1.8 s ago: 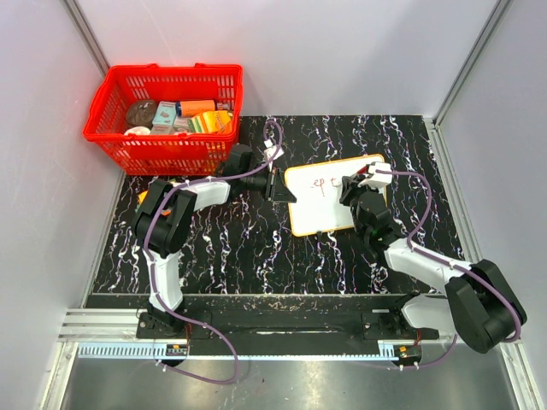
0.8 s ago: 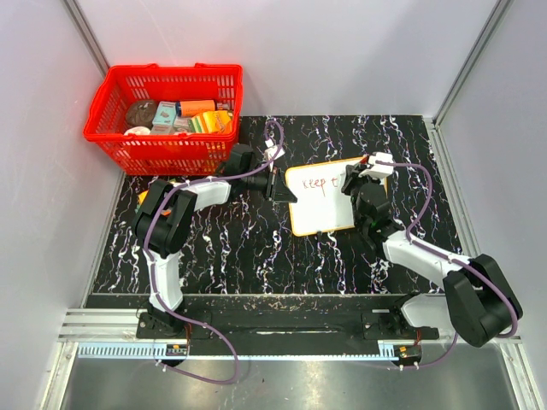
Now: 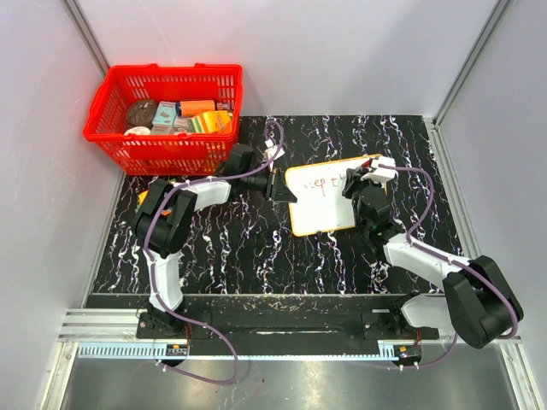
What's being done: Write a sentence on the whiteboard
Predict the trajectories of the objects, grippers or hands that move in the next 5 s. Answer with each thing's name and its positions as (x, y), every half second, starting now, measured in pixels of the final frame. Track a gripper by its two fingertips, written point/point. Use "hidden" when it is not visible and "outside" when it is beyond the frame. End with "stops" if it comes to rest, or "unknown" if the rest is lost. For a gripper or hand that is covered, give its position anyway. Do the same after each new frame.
robot's right gripper: (352, 170)/(353, 170) (353, 177)/(354, 177) (353, 176)/(354, 177) (353, 172)/(354, 172) (357, 171)/(357, 171) (358, 177)/(359, 177) (360, 176)/(361, 176) (358, 174)/(359, 174) (360, 173)/(360, 174) (364, 173)/(365, 173) (362, 169)/(363, 169)

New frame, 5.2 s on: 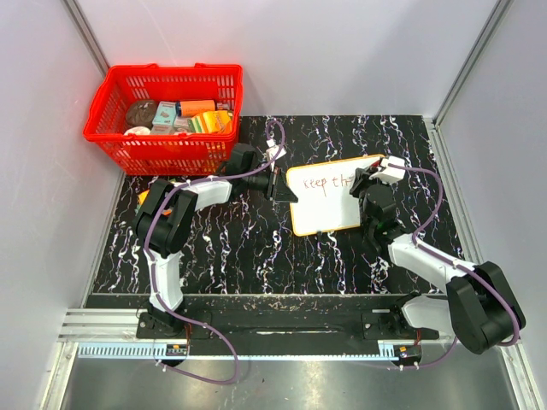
red marker: (367, 169) (366, 172) (369, 174) (371, 175) (379, 172) (367, 179) (359, 183) (343, 189) (329, 192) stops
robot's right gripper: (361, 170)/(362, 170) (361, 173)/(362, 173) (362, 177)/(363, 177) (366, 177)/(367, 177) (372, 171)/(372, 171) (358, 180)/(359, 181) (354, 182)/(354, 182) (334, 191)/(335, 191) (321, 195)/(322, 194) (324, 187)/(325, 186) (324, 189)/(325, 189)

